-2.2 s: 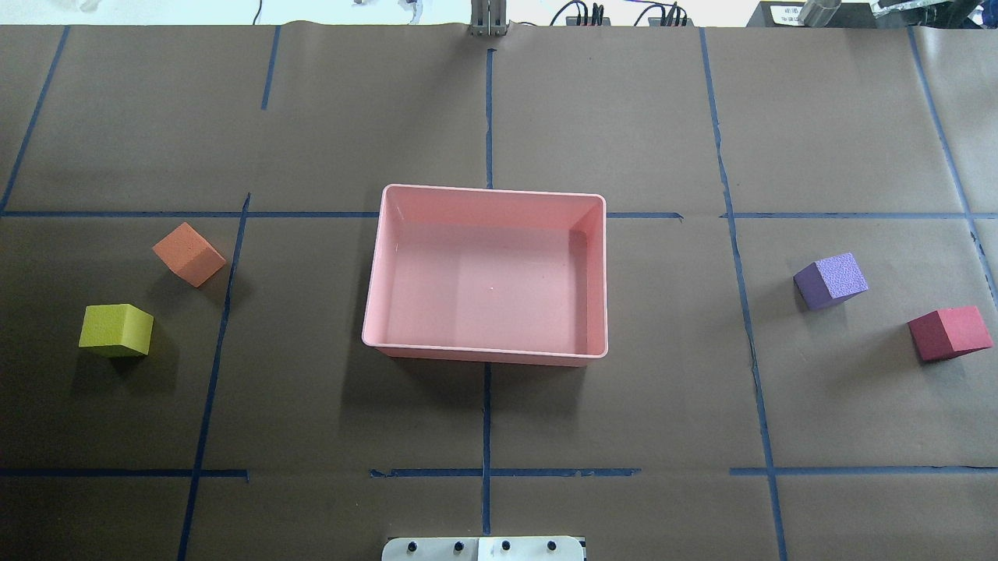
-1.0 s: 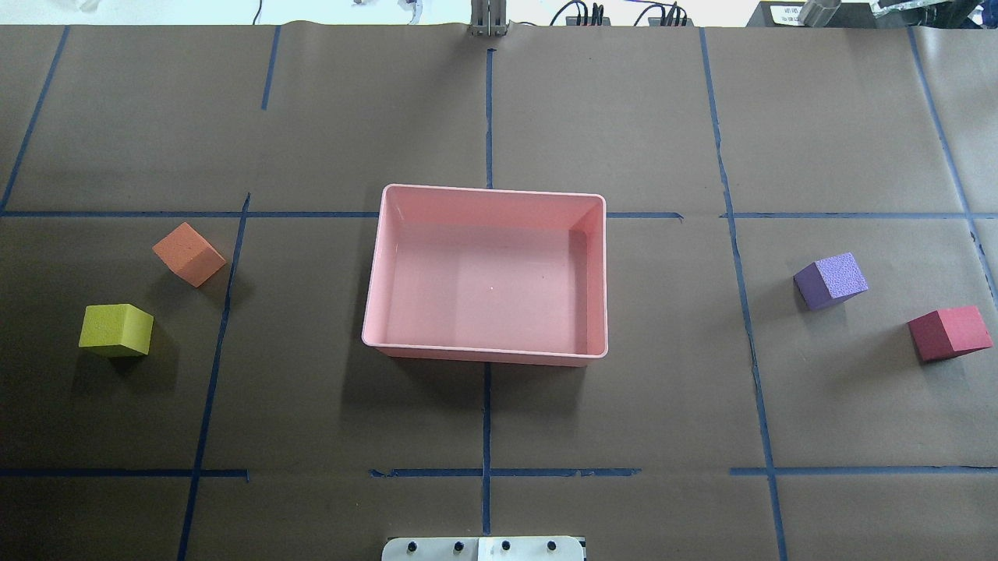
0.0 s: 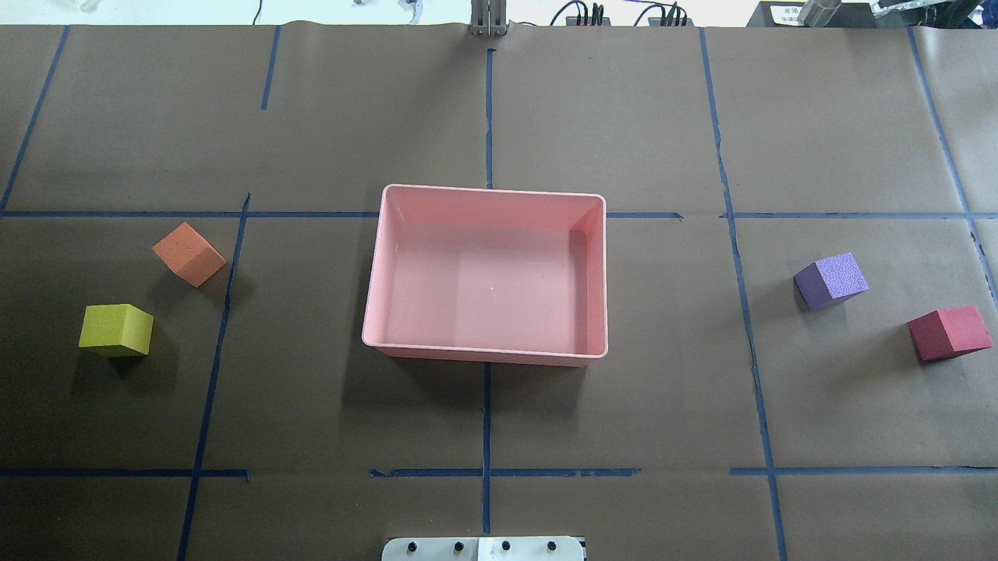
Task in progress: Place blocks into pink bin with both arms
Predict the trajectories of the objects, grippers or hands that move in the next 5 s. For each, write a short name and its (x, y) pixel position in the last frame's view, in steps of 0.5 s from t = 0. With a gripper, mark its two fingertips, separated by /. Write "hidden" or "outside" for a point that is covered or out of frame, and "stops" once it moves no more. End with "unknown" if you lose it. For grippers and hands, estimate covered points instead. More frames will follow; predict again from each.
red block: (950, 333) (950, 333) (950, 333) (946, 330) (939, 324) (931, 318) (859, 304) (717, 281) (609, 271) (550, 277) (524, 295)
robot's left gripper: outside outside outside outside outside outside outside (6, 301)/(64, 295) (80, 325)/(140, 316) (86, 330)/(146, 320) (104, 328)/(145, 322)
robot's right gripper: outside (992, 346)/outside (959, 342)/outside (947, 336)/outside (930, 341)/(981, 330) (921, 337)/(955, 330) (873, 298)/(908, 296) (706, 264)/(743, 274) (571, 255)/(609, 269) (518, 262)/(556, 276) (506, 284)/(559, 300)

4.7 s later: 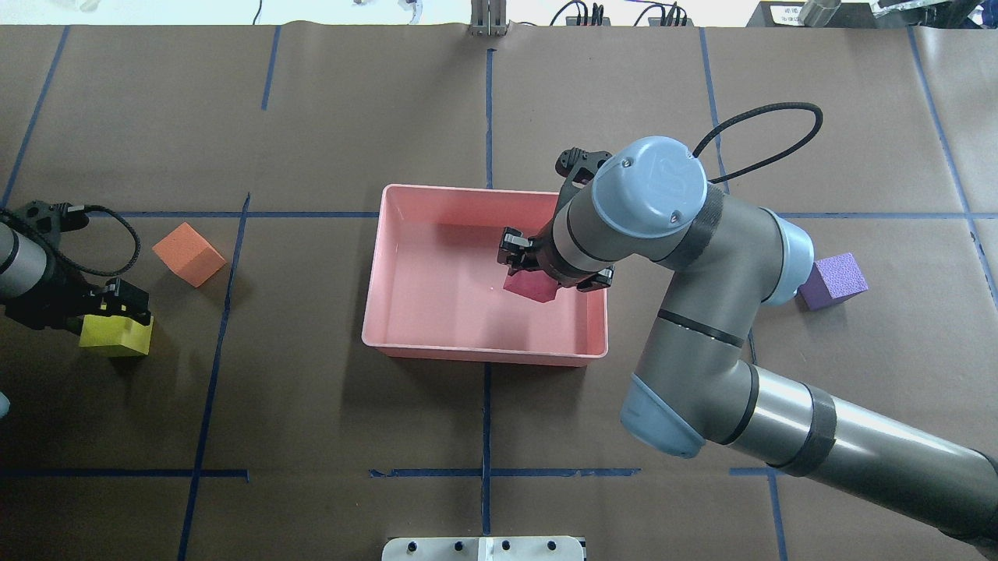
yellow block: (117, 330) (141, 322) (213, 292) (338, 268) (395, 289) (441, 305) stops
purple block: (831, 280) (831, 280) hidden (831, 280) (831, 280) (831, 280) (831, 280) (832, 281) (805, 273) (733, 250) (614, 273)
robot's left gripper: (87, 330)/(146, 320) (112, 325)/(148, 319) (183, 285)/(217, 275) (341, 274)/(378, 256) (424, 306)/(455, 292) (421, 304)/(452, 293) (411, 306)/(469, 285) (419, 295)/(478, 273) (397, 266)/(458, 240) (323, 250)/(386, 228) (265, 243)/(329, 230)
robot's right gripper: (514, 270)/(552, 283) (505, 283)/(564, 301) (586, 248)/(645, 270) (722, 239)/(783, 250) (794, 242)/(855, 242) (798, 251)/(851, 245) (804, 265)/(854, 257) (811, 281)/(857, 269) (806, 286)/(839, 277) (737, 254)/(772, 248) (591, 265)/(634, 267)

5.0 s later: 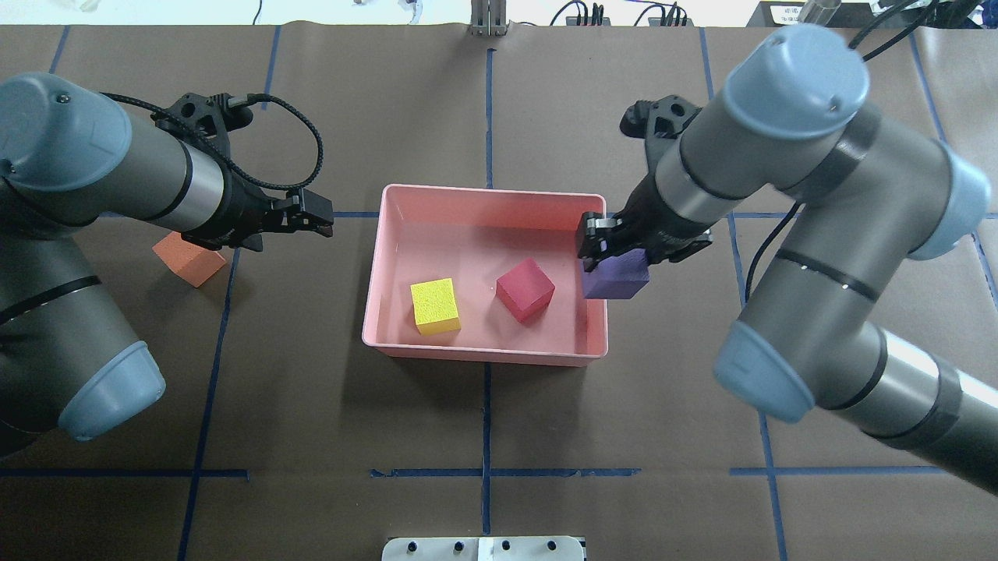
purple block: (614, 273) (575, 318) (568, 324) stops
orange block: (189, 254) (189, 254) (189, 254) (189, 254) (189, 254) (189, 254) (191, 256) (195, 259) (274, 236) (372, 212) (416, 218)
robot's left gripper: (265, 243)/(329, 230) (240, 222)/(304, 214) (206, 214)/(269, 215) (181, 224)/(243, 221) (163, 249)/(219, 223) (152, 261)/(206, 231) (153, 265)/(203, 236) (167, 264)/(203, 243) (252, 244)/(279, 223) (359, 213)/(385, 187) (413, 218)/(439, 194)
robot's right gripper: (591, 265)/(634, 267) (550, 312)/(591, 313) (544, 318)/(584, 319) (532, 311)/(596, 313) (566, 282)/(634, 288) (595, 278)/(665, 286) (609, 272)/(679, 281) (644, 259)/(717, 272) (665, 259)/(739, 273) (686, 262)/(759, 278) (699, 269)/(772, 285)

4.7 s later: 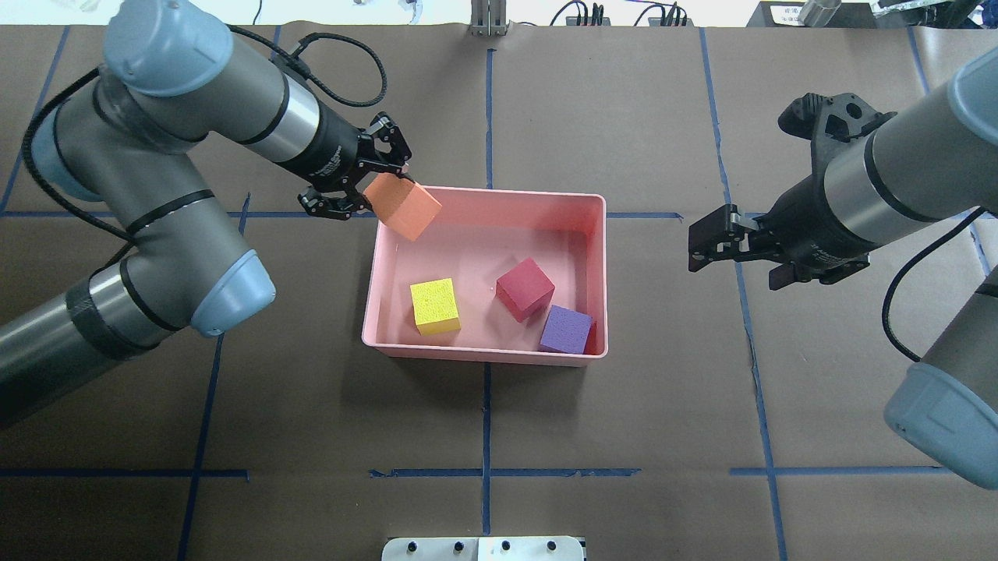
orange block: (402, 206) (422, 224) (441, 242) stops
robot's left gripper: (379, 209)/(406, 183) (421, 231)/(447, 209) (422, 243)/(448, 224) (410, 245)/(455, 215) (383, 247)/(435, 215) (268, 252)/(325, 232) (87, 245)/(144, 243) outside outside outside outside
robot's right gripper: (692, 264)/(765, 281) (700, 270)/(773, 286) (701, 271)/(774, 288) (701, 272)/(774, 288) (716, 273)/(789, 289) (768, 277)/(843, 292) (838, 294)/(915, 297) (977, 313)/outside outside outside outside

